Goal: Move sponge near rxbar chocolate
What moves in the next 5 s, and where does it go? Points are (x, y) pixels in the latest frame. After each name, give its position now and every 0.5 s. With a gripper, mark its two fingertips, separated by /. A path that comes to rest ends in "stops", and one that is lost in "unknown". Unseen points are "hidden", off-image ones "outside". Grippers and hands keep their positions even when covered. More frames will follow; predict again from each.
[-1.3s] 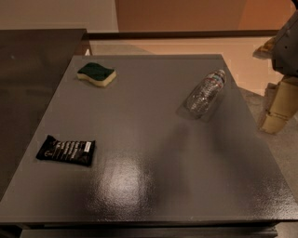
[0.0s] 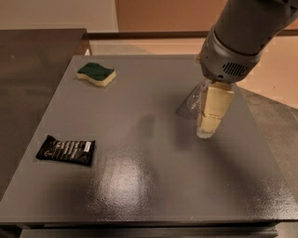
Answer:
robot gripper with beige fingers: (203, 136)/(197, 59) (174, 127)/(175, 60) (146, 119)/(153, 61) (122, 113)/(136, 61) (110, 109)/(127, 63) (104, 107)/(122, 63) (100, 102)/(119, 62) (96, 98)/(116, 60) (92, 95)/(111, 59) (89, 94)/(107, 61) (89, 91)/(106, 64)

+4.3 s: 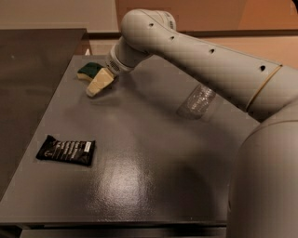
green and yellow sponge: (96, 74) (96, 74) (97, 73) (96, 72) (95, 72) (98, 83) (103, 96) (108, 107) (110, 116) (112, 121) (111, 124)
robot gripper with beige fingers: (89, 95)/(108, 60) (89, 92)/(106, 63) (93, 86)/(105, 66) (97, 83)/(105, 68) (98, 83)/(105, 68) (103, 94)/(110, 78) (109, 107)/(115, 89) (114, 120)/(121, 99) (117, 129)/(124, 106) (118, 135)/(125, 111) (118, 138)/(125, 113)

